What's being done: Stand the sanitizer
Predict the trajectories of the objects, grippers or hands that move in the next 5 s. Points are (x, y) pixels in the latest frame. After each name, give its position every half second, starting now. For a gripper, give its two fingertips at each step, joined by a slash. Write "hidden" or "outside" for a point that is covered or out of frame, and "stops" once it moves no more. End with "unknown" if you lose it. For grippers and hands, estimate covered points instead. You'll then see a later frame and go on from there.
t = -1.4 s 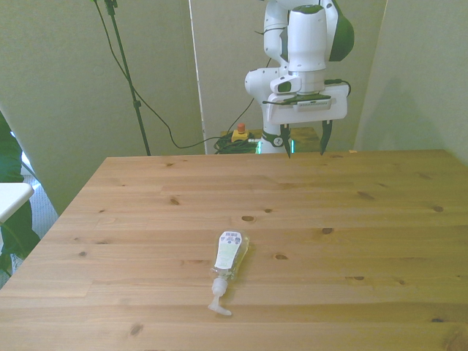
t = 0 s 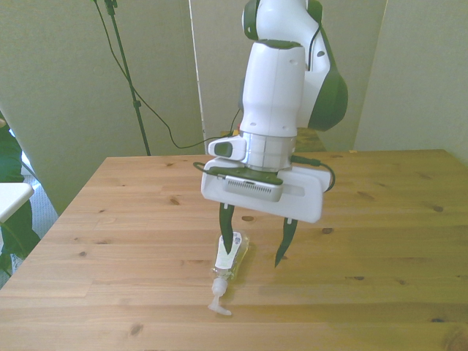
clear sanitizer pump bottle: (227, 267) (227, 267) (227, 267) (225, 267) (224, 267) (236, 259) (247, 251) (257, 243) (260, 238) (264, 233) (266, 229)
robot gripper: (228, 254)/(275, 268) (206, 277)/(250, 294) (198, 288)/(234, 304) (199, 292)/(225, 305) (200, 296)/(216, 305) (211, 277)/(226, 285) (223, 258)/(236, 265) (233, 240)/(246, 246) (240, 228)/(252, 234) (247, 216)/(259, 222) (252, 209)/(269, 217)

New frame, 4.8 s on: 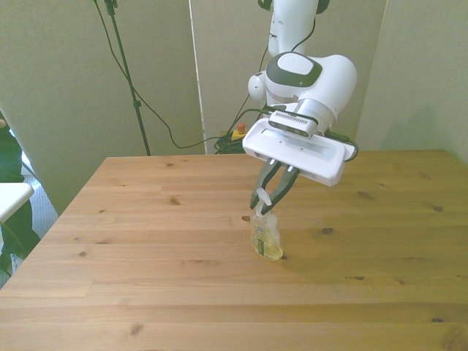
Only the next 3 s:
clear sanitizer pump bottle: (265, 230) (267, 228) (268, 226) (269, 226) (272, 224) stops
robot gripper: (252, 209)/(263, 214) (253, 209)/(278, 221) (254, 209)/(293, 228) (253, 210)/(294, 230) (260, 210)/(301, 229) (268, 200)/(308, 214) (278, 188)/(316, 195)

